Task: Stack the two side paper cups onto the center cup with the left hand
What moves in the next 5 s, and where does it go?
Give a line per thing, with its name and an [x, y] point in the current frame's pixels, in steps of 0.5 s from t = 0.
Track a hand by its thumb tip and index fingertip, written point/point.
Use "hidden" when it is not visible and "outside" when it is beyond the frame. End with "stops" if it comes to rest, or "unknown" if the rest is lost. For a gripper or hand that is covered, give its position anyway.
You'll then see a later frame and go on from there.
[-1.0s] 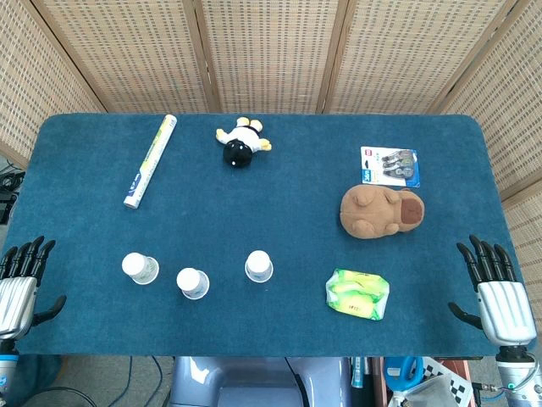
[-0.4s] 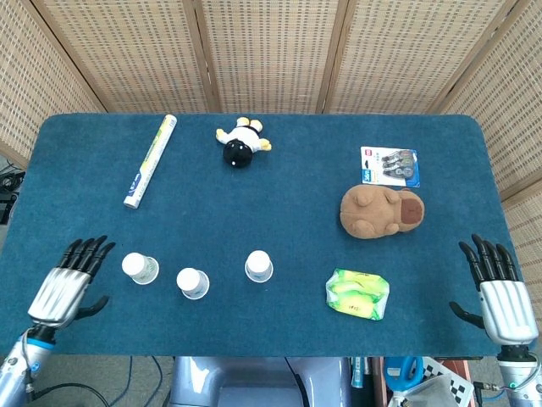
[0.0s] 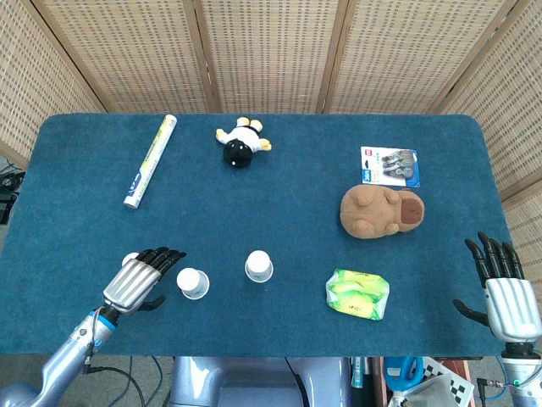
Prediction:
white paper cup: [192, 283] [192, 283] [192, 284] [194, 271] [231, 259] [246, 259] [257, 264] stops
left robot hand: [164, 298]/[185, 254] [178, 294]/[195, 259] [180, 294]/[194, 266] [181, 283]/[193, 254] [218, 269]/[231, 242] [234, 268]/[247, 241] [244, 271]/[266, 228] [188, 267]/[209, 217] [135, 276]/[150, 225] [122, 282]/[135, 235] [131, 283]/[142, 248]

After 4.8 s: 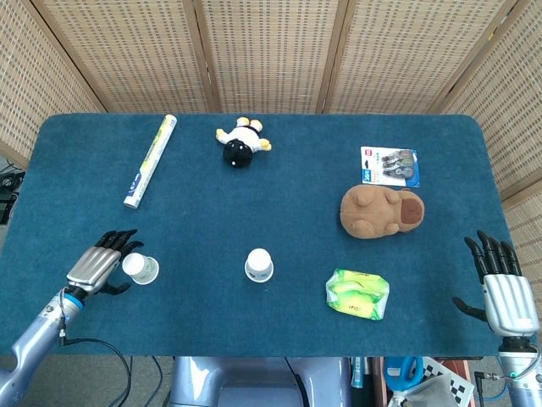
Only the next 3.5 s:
white paper cup: [140, 268] [140, 269] [184, 245] [214, 250] [242, 254] [256, 259] [259, 263] [259, 263]
left robot hand: [130, 285]/[143, 244] [133, 280]/[141, 254] [175, 257]/[186, 230] [205, 261]/[218, 234] [233, 265]/[248, 238] [248, 267]/[267, 231] [220, 262]/[238, 208] [169, 254]/[174, 194]
right robot hand: [453, 298]/[466, 238] [455, 297]/[467, 237] [453, 298]/[465, 238] [456, 297]/[469, 237] [459, 296]/[473, 236] [461, 295]/[476, 235] [460, 296]/[475, 235] [457, 297]/[471, 236]

